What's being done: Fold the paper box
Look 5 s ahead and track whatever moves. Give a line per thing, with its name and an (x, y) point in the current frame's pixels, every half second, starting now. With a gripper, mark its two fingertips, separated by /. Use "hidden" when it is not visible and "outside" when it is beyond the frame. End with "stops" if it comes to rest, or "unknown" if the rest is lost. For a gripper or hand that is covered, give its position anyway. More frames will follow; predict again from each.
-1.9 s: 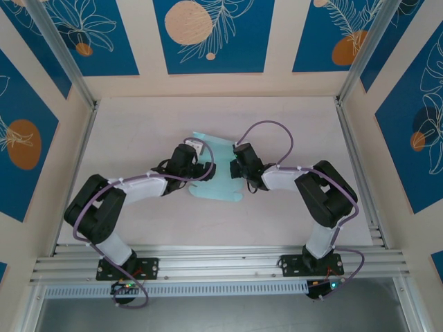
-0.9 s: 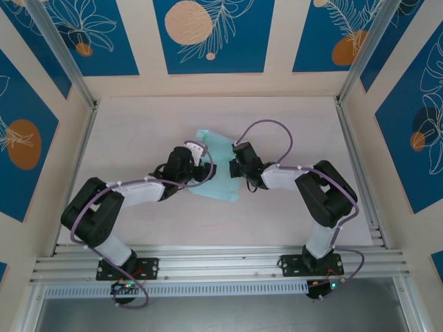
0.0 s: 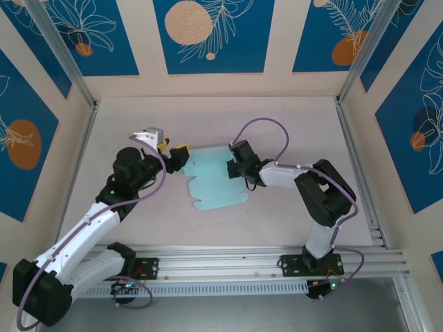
robot's left gripper: (169, 140)/(186, 144) (147, 157)/(161, 154) (167, 158)/(179, 157) (176, 158)/(186, 156) (176, 169)/(183, 166) (172, 175)/(179, 173) (179, 170)/(186, 169) (180, 168)/(189, 168) (185, 161)/(192, 163) (180, 166)/(185, 167) (170, 165)/(176, 165)

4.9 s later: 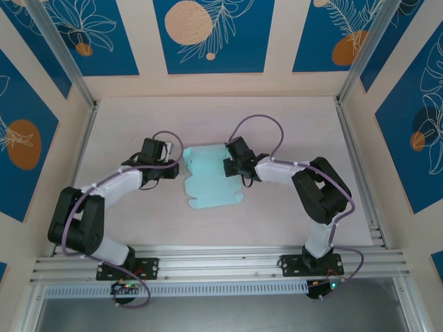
light blue paper box: (211, 175) (210, 174) (209, 173) (208, 172) (206, 172) (204, 172) (201, 172) (199, 172) (198, 172) (200, 170) (202, 169)
robot's left gripper: (171, 168)/(176, 169) (179, 158)/(187, 160) (187, 157)/(194, 160) (186, 156)/(191, 157) (187, 149)/(194, 150) (189, 145)/(195, 147) (189, 148)/(192, 149) (184, 149)/(186, 149) (183, 156)/(185, 156) (183, 165)/(185, 165) (183, 165)/(185, 165)
robot's right gripper: (230, 164)/(231, 164) (230, 164)/(231, 164) (230, 164)/(230, 164) (228, 165)/(229, 165) (227, 165)/(228, 165) (225, 166)/(225, 166) (224, 166)/(225, 166) (221, 166)/(222, 166) (222, 169)/(223, 169) stops

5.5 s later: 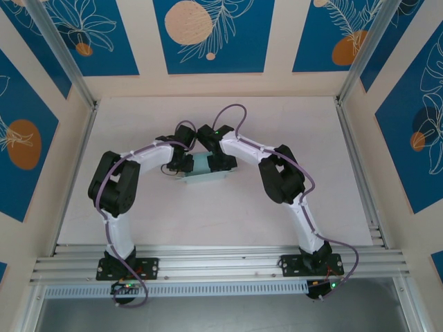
light blue paper box: (204, 167) (204, 167) (204, 166) (205, 168) (204, 171) (201, 174) (201, 174) (201, 174) (201, 174) (206, 174) (217, 174)
robot's left gripper: (181, 168)/(187, 168) (182, 167)/(185, 167) (183, 165)/(185, 165) (176, 165)/(188, 166) (170, 154)/(188, 154) (154, 169)/(168, 166) (160, 161)/(170, 159) (166, 164)/(174, 162) (166, 165)/(176, 163) (171, 175)/(179, 173) (187, 190)/(195, 188)
robot's right gripper: (224, 171)/(226, 171) (223, 172)/(224, 172) (223, 172)/(225, 172) (224, 172)/(226, 172) (222, 172)/(224, 171) (205, 162)/(215, 154) (204, 142)/(218, 132) (258, 171)/(272, 172) (230, 197)/(238, 200) (219, 177)/(226, 179) (226, 157)/(232, 160)

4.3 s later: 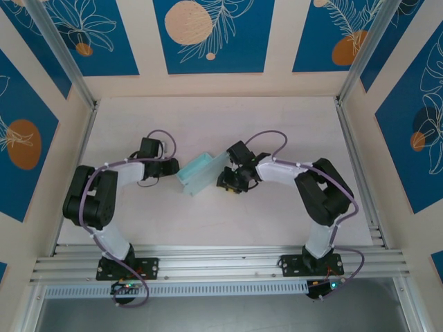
light blue paper box: (201, 174) (212, 174) (219, 174) (219, 174) (218, 172) (216, 169) (215, 163) (215, 158) (213, 157) (208, 158) (205, 156)
robot's left gripper: (168, 169)/(177, 168) (179, 184)/(187, 182) (186, 188)/(196, 186) (176, 156)/(186, 154) (191, 154)/(199, 153) (190, 166)/(197, 164) (187, 177)/(194, 175) (188, 174)/(199, 172) (192, 173)/(202, 172) (186, 175)/(191, 175) (182, 174)/(184, 174)
robot's right gripper: (220, 186)/(227, 189) (225, 164)/(232, 167) (242, 157)/(249, 160) (252, 193)/(265, 198) (223, 201)/(239, 207) (217, 181)/(231, 187) (227, 162)/(239, 168) (229, 165)/(243, 169) (229, 165)/(242, 168) (229, 168)/(243, 170) (236, 163)/(250, 167)

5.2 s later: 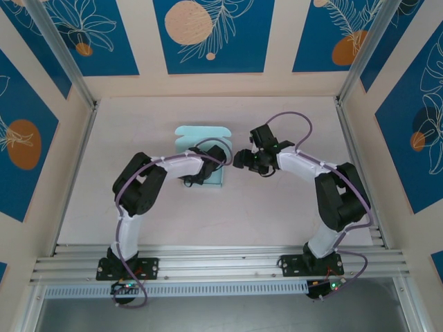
light blue paper box: (204, 156) (200, 158) (200, 159) (200, 159) (200, 159) (201, 158) (203, 155) (208, 150) (214, 145) (218, 144) (219, 151)
robot's left gripper: (182, 174)/(184, 175) (176, 172)/(183, 176) (175, 156)/(191, 160) (158, 143)/(175, 149) (171, 141)/(181, 146) (176, 143)/(181, 146) (180, 144)/(180, 144) (190, 136)/(190, 136) (198, 134)/(198, 134) (201, 137)/(201, 137) (204, 147)/(204, 147)
robot's right gripper: (237, 163)/(251, 167) (241, 162)/(256, 166) (242, 157)/(257, 159) (229, 140)/(245, 137) (220, 146)/(234, 141) (219, 149)/(230, 146) (221, 148)/(226, 146) (226, 139)/(230, 137) (229, 130)/(234, 129) (231, 135)/(236, 134) (233, 147)/(238, 146)

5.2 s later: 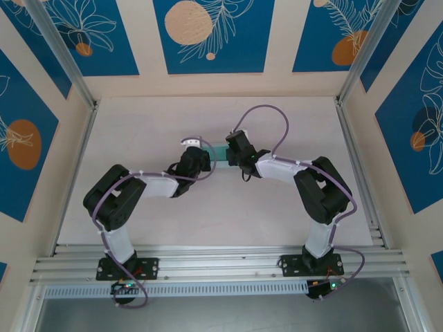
robot's left gripper: (205, 153)/(205, 153) (203, 161)/(203, 161) (201, 163)/(204, 163) (198, 165)/(204, 165) (190, 167)/(208, 165) (179, 167)/(201, 165) (165, 142)/(189, 139) (179, 141)/(201, 139) (181, 150)/(203, 148) (181, 161)/(200, 158) (187, 160)/(199, 158)
robot's right gripper: (233, 152)/(238, 151) (232, 162)/(237, 161) (229, 163)/(238, 161) (231, 166)/(244, 165) (230, 166)/(247, 164) (238, 157)/(261, 155) (239, 132)/(261, 134) (228, 137)/(247, 138) (228, 145)/(244, 147) (232, 156)/(246, 158) (231, 160)/(243, 162)

